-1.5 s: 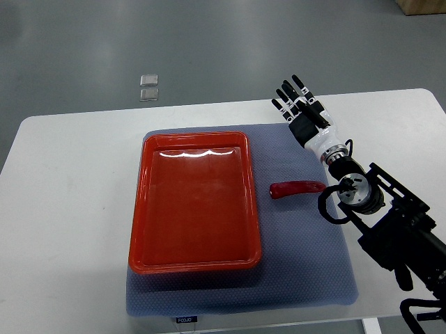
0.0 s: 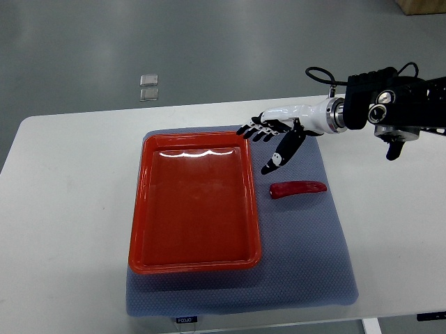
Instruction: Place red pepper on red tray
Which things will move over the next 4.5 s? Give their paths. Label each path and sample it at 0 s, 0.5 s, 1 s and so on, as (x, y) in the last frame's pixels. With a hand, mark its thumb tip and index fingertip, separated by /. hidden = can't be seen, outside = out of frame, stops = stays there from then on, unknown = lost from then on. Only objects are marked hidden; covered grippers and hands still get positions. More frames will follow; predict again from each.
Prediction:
red pepper: (298, 189) (298, 189) (298, 189) (298, 183) (301, 170) (276, 165) (232, 166) (198, 169) (207, 176) (209, 181)
black and white robot hand: (264, 172)/(238, 133) (289, 193)/(265, 156) (296, 201)/(276, 170) (297, 194)/(280, 171) (297, 179)/(284, 161) (272, 173)/(259, 158) (228, 173)/(215, 159) (195, 176)/(182, 162) (207, 185)/(192, 172) (202, 183)/(182, 159)

